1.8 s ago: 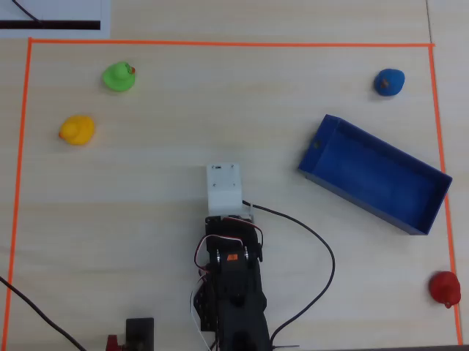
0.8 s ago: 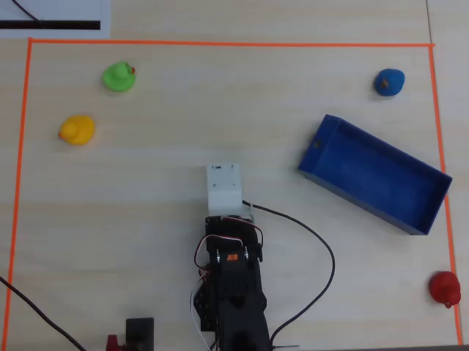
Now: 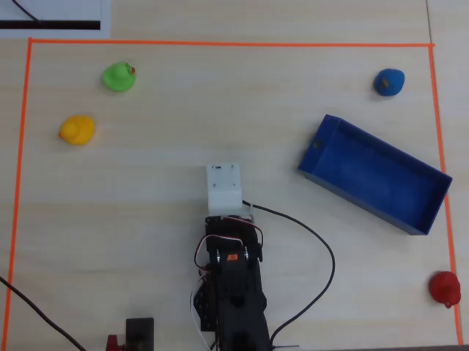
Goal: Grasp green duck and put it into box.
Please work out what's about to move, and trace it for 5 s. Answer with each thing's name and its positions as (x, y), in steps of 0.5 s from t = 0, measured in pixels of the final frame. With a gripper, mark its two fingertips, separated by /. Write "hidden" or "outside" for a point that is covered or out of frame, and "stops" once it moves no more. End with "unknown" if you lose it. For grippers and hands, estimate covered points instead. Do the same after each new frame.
gripper: (227, 220)/(224, 220) (227, 220)/(224, 220) (228, 220)/(228, 220) (220, 185)/(216, 186) (172, 94)/(142, 100) (142, 52)/(97, 59) (135, 60)/(91, 68) (130, 65)/(88, 73) (136, 72)/(96, 80) (131, 63)/(110, 70) (131, 62)/(127, 63)

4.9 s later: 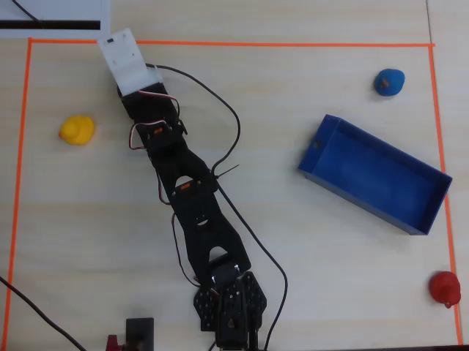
gripper: (130, 61)/(126, 62) (167, 53)/(163, 54) (324, 93)/(320, 91) (410, 181)/(408, 177) (414, 179)/(413, 176) (404, 200)/(400, 195) (401, 195)/(391, 183) (332, 107)/(332, 107) (221, 182)/(221, 182) (224, 218)/(224, 218) (226, 220)/(223, 220)

